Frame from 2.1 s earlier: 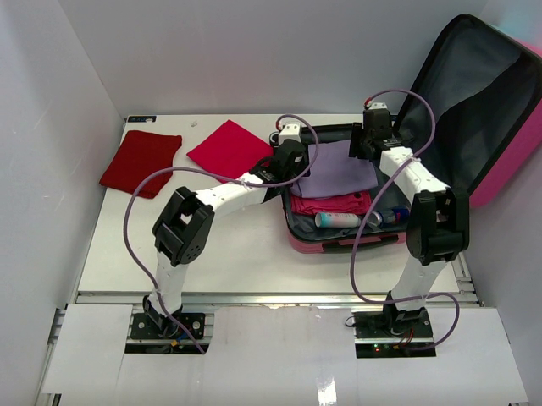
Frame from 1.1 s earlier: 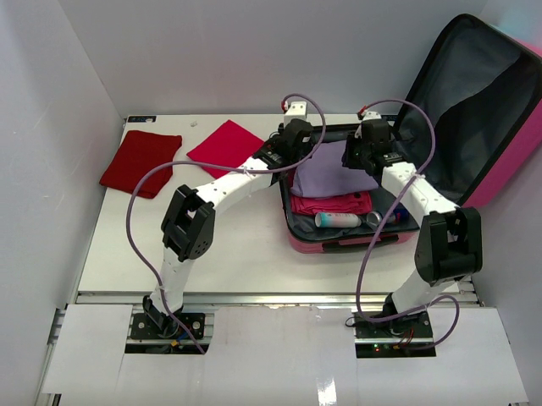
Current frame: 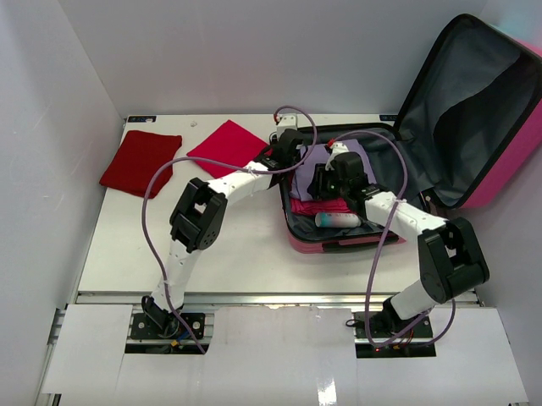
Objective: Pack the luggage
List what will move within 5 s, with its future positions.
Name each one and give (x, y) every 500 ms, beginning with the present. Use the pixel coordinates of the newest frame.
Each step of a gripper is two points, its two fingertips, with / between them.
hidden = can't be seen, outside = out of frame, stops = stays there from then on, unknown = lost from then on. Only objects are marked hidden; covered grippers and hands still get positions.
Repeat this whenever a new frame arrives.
bright red folded cloth: (233, 156) (233, 156) (233, 156) (233, 156) (233, 156) (233, 156) (233, 156) (228, 168) (224, 182) (221, 195) (221, 195)
robot's left gripper: (291, 153)/(296, 153) (227, 113)/(245, 108) (205, 174)/(221, 165) (214, 176)/(228, 170) (198, 174)/(214, 165) (193, 172)/(207, 163) (197, 165)/(207, 158) (199, 178)/(199, 178) (189, 223)/(200, 212) (175, 192)/(192, 178) (172, 190)/(190, 180)
robot's right gripper: (308, 189)/(316, 189) (319, 167)/(335, 166) (318, 201)/(334, 197) (317, 198)/(334, 194) (317, 200)/(335, 195) (319, 200)/(337, 195) (320, 200)/(338, 194) (319, 201)/(337, 195) (310, 194)/(329, 189) (247, 165)/(268, 158) (234, 185)/(255, 180)

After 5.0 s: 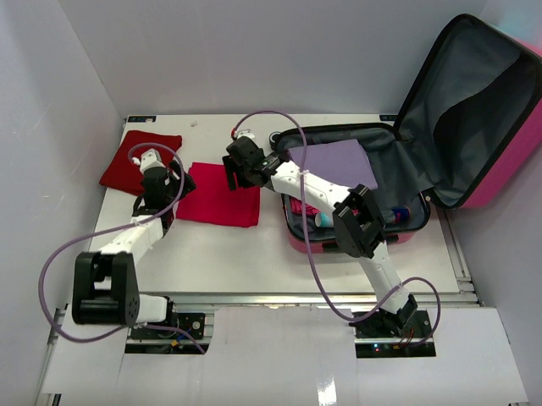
bright red folded cloth: (221, 195) (221, 195) (221, 195) (225, 195) (233, 195) (233, 195) (236, 198) (238, 202) (238, 199) (235, 182) (251, 172)
purple folded cloth: (332, 170) (332, 170) (332, 170) (332, 170) (332, 170) (332, 170) (332, 170) (333, 171) (333, 173) (329, 178) (328, 180)
robot's left gripper: (172, 188)/(190, 178) (174, 193)/(191, 183) (173, 193)/(190, 183) (175, 194)/(192, 185) (193, 193)/(206, 187) (202, 189)/(204, 188) (203, 190)/(203, 190) (207, 191)/(207, 191) (205, 188)/(205, 188) (197, 178)/(197, 178) (215, 170)/(215, 170)
robot's right gripper: (233, 183)/(254, 178) (244, 187)/(264, 185) (246, 194)/(262, 193) (256, 193)/(257, 193) (264, 191)/(264, 191) (264, 191)/(265, 191) (265, 191)/(265, 191) (267, 193)/(267, 193) (267, 194)/(267, 194) (258, 164)/(259, 164) (274, 157)/(275, 157)

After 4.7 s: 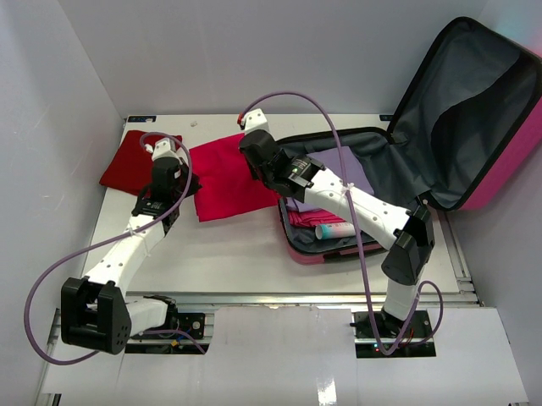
bright red folded cloth: (235, 177) (265, 170) (324, 170) (337, 180) stops
robot's left gripper: (196, 177)/(196, 177) (236, 163)/(236, 163) (291, 169)/(291, 169) (299, 175)/(299, 175) (288, 169)/(305, 167) (285, 160)/(301, 160) (300, 166)/(300, 166) (295, 167)/(295, 167) (293, 164)/(293, 164) (289, 148)/(300, 149) (302, 172)/(310, 174)
robot's right gripper: (258, 160)/(258, 160) (295, 151)/(296, 151) (363, 148)/(363, 148) (367, 158)/(367, 158) (355, 165)/(373, 164) (344, 141)/(366, 139) (343, 160)/(360, 159) (340, 158)/(349, 158) (350, 153)/(368, 154) (361, 143)/(364, 143) (350, 167)/(355, 168)

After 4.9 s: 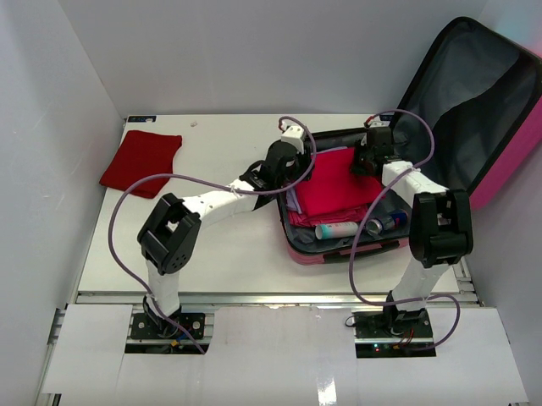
dark red folded cloth: (141, 163) (141, 163) (141, 163) (141, 163) (141, 163) (141, 163) (141, 163) (145, 166) (179, 187) (190, 193) (190, 193)
robot's left gripper: (304, 163)/(313, 165) (294, 175)/(303, 176) (291, 172)/(301, 173) (305, 194)/(311, 196) (300, 202)/(306, 204) (225, 129)/(233, 127) (143, 159)/(143, 159) (150, 177)/(150, 177) (194, 197)/(194, 197) (214, 173)/(219, 169) (161, 207)/(161, 207)
robot's right gripper: (351, 167)/(354, 168) (350, 152)/(361, 153) (345, 160)/(358, 161) (352, 157)/(367, 159) (343, 183)/(359, 184) (338, 189)/(353, 189) (335, 188)/(350, 188) (331, 190)/(346, 189) (330, 191)/(346, 190) stops

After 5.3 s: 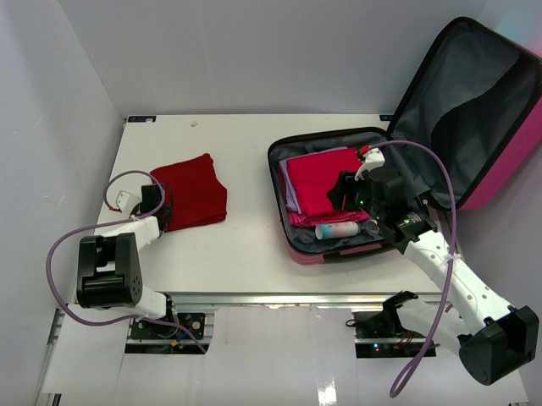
dark red folded cloth: (190, 193) (195, 194) (209, 196) (213, 201) (213, 201) (213, 201) (214, 201) (220, 200) stops
robot's left gripper: (164, 215)/(164, 215) (179, 219)/(179, 219) (210, 222)/(210, 222) (191, 204)/(201, 192) (175, 192)/(190, 178) (175, 192)/(190, 180) (172, 192)/(188, 180) (168, 192)/(186, 180) (179, 189)/(193, 182) (186, 179)/(197, 174) (197, 179)/(197, 179)
robot's right gripper: (327, 193)/(343, 191) (328, 193)/(343, 191) (327, 189)/(344, 187) (282, 180)/(305, 175) (227, 189)/(249, 186) (238, 195)/(259, 194) (239, 197)/(252, 197) (256, 192)/(259, 191) stops

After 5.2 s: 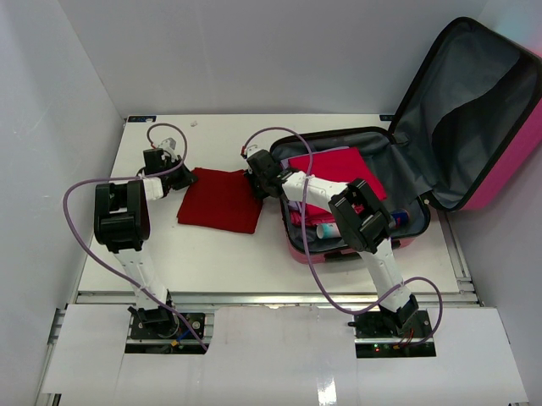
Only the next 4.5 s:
dark red folded cloth: (221, 200) (229, 209) (230, 211) (229, 212) (226, 212) (224, 209) (232, 201) (259, 192) (286, 184) (301, 179)
robot's left gripper: (197, 179)/(197, 179) (201, 192)/(201, 192) (196, 194)/(196, 194) (193, 192)/(193, 192) (189, 191)/(189, 191) (186, 191)/(186, 191) (185, 190)/(185, 190) (198, 181)/(198, 181) (226, 169)/(226, 169) (291, 185)/(291, 185)
robot's right gripper: (256, 192)/(257, 192) (259, 190)/(259, 190) (262, 193)/(262, 192) (261, 194)/(262, 194) (258, 194)/(259, 194) (248, 184)/(248, 184) (248, 179)/(248, 179) (260, 158)/(261, 158) (299, 154)/(299, 154) (342, 158)/(343, 158)

